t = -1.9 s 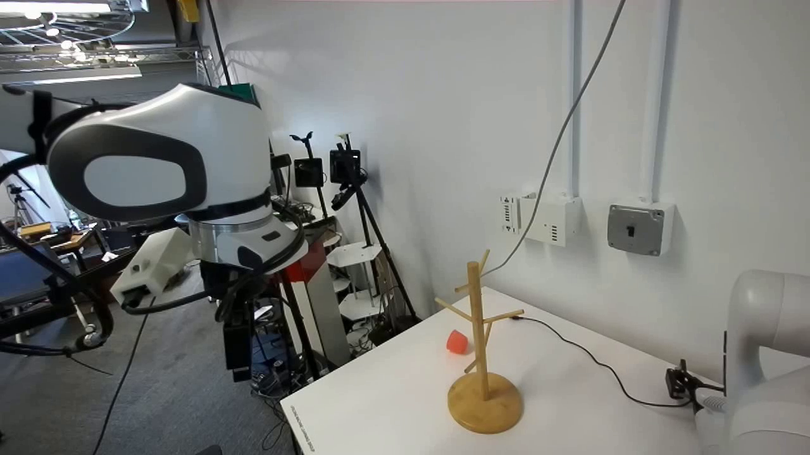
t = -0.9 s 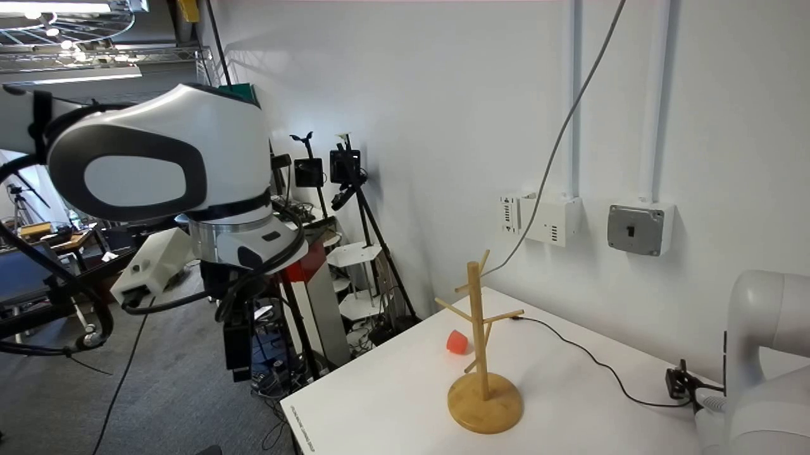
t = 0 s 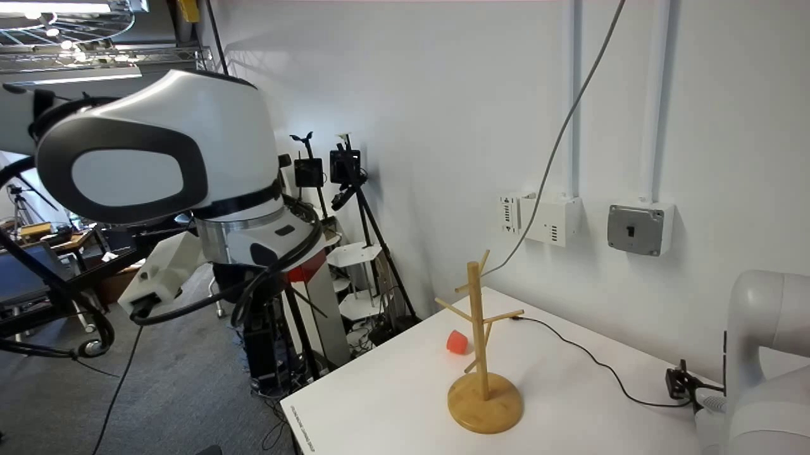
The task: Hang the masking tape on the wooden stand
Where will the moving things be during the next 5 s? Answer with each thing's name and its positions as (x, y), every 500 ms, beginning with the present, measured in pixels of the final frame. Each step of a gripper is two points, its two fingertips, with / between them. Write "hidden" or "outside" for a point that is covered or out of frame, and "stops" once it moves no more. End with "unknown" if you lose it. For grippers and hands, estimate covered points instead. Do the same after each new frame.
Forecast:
gripper: (270, 385)/(269, 341) (309, 381)/(302, 333) (310, 380)/(304, 333) (349, 372)/(340, 334) (393, 370)/(386, 327) (408, 365)/(401, 318) (405, 362)/(397, 319) (427, 390)/(413, 349) (465, 403)/(445, 362) (480, 404)/(459, 363) (481, 413)/(460, 370)

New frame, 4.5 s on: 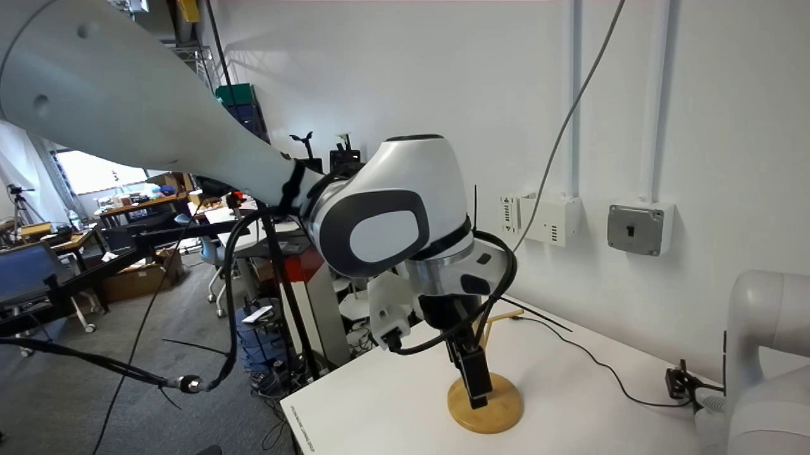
gripper: (480, 405)/(459, 363) (481, 412)/(460, 369) (487, 431)/(466, 388) (503, 451)/(482, 407) outside/(502, 423) outside/(509, 431) outside/(518, 443) outside outside outside outside

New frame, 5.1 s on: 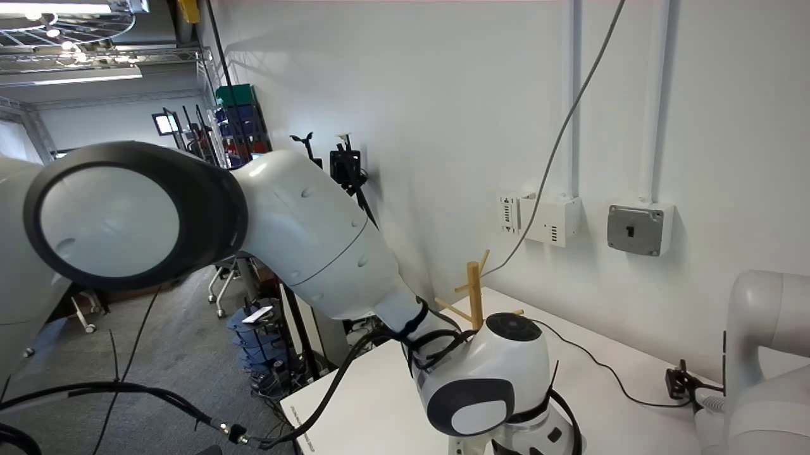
beige masking tape roll: hidden hidden hidden hidden (496, 422) (465, 390) (459, 380) (460, 384) (460, 385) (465, 383) (479, 375)
gripper: outside outside outside (524, 452)/(518, 439) (485, 404)/(480, 393) (455, 370)/(451, 359) (452, 362)/(447, 352) (453, 368)/(448, 358) (452, 369)/(447, 359) (453, 371)/(445, 354) (458, 381)/(440, 345)

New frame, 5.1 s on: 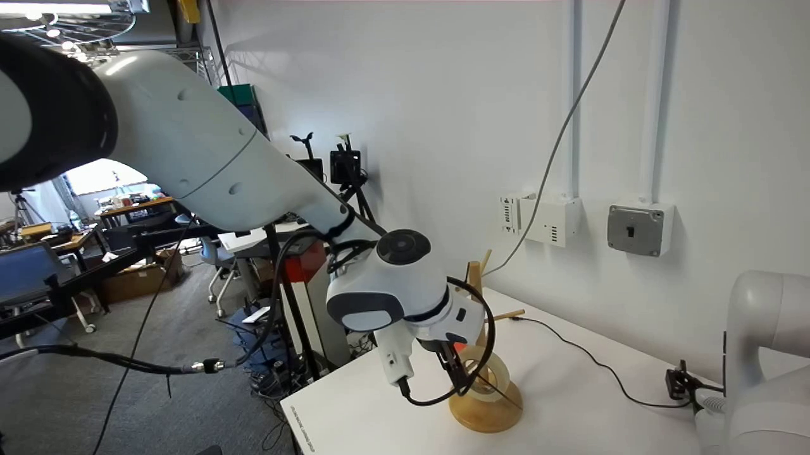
gripper: (459, 382)/(441, 346) (471, 408)/(449, 368) (463, 398)/(441, 358) (466, 364)/(443, 326) (467, 342)/(444, 304) stops

